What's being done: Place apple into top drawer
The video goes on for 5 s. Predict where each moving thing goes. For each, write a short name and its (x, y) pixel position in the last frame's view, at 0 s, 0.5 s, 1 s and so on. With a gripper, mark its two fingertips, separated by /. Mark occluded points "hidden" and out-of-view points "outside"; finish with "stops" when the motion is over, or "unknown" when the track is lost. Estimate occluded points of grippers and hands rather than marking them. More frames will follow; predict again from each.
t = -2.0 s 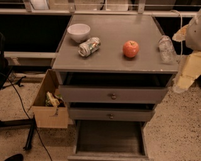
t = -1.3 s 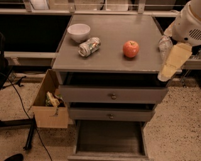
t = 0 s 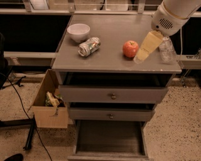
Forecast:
gripper with yellow fingers: (137, 61)/(148, 35) (136, 61)/(146, 36) (132, 63)/(142, 38) (126, 62)/(136, 42) (121, 60)/(129, 43) (121, 60)/(129, 43) (122, 58)/(129, 43) (124, 55)/(130, 43) (124, 53)/(130, 43) (123, 53)/(129, 43) (122, 54)/(128, 43)

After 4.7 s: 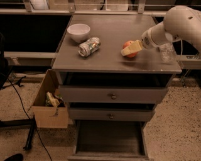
red apple: (131, 49) (131, 49) (131, 49) (131, 49) (130, 49) (130, 49) (130, 49) (136, 49) (143, 52) (148, 54) (150, 55)
gripper with yellow fingers: (123, 53)/(129, 43) (121, 54)/(127, 44) (117, 55)/(126, 44) (116, 55)/(125, 44) (117, 54)/(125, 45) (118, 54)/(125, 45) (119, 54)/(125, 45) (126, 55)/(132, 45) (134, 58)/(140, 47) (140, 61)/(145, 49) (141, 63)/(147, 50)

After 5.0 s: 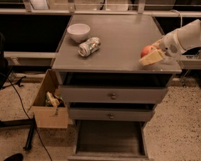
red apple: (150, 55) (156, 59) (165, 67) (164, 69) (162, 82) (159, 98) (155, 107) (151, 111) (146, 116) (142, 121) (139, 123)
gripper with yellow fingers: (141, 63)/(147, 50) (146, 68)/(152, 53) (155, 77)/(161, 59) (154, 79)/(160, 61) (152, 92)/(158, 73) (150, 107)/(155, 89) (146, 116)/(151, 99) (143, 119)/(147, 102) (139, 125)/(142, 108) (135, 129)/(138, 112) (133, 131)/(135, 115)

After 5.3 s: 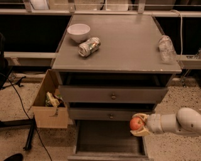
red apple: (137, 124) (131, 130) (127, 133) (125, 133) (123, 134) (122, 135) (120, 136) (118, 137) (117, 137) stops
gripper with yellow fingers: (131, 132)/(133, 116) (126, 138)/(127, 123) (123, 140)/(124, 125) (121, 140)/(121, 126) (119, 141)/(119, 127) (118, 142)/(118, 129) (116, 143)/(116, 130) (115, 143)/(115, 131) (113, 144)/(113, 131) stops

